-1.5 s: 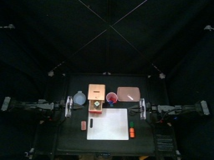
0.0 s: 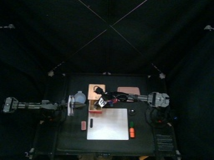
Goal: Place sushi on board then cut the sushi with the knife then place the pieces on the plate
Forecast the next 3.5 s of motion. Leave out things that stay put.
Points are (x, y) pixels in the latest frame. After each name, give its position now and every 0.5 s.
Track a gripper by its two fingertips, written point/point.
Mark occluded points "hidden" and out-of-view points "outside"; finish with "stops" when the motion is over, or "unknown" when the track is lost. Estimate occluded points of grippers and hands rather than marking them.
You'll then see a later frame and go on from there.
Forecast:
toy sushi roll: (97, 105) (97, 105) (97, 105) (97, 105) (97, 105) (97, 105) (97, 107) (101, 115)
robot's right gripper: (94, 106)/(97, 101) (97, 105)/(102, 100) (95, 107)/(99, 102) (94, 107)/(99, 102) (93, 106)/(98, 101) (93, 106)/(97, 102) (93, 108)/(96, 103) (96, 111)/(99, 105)

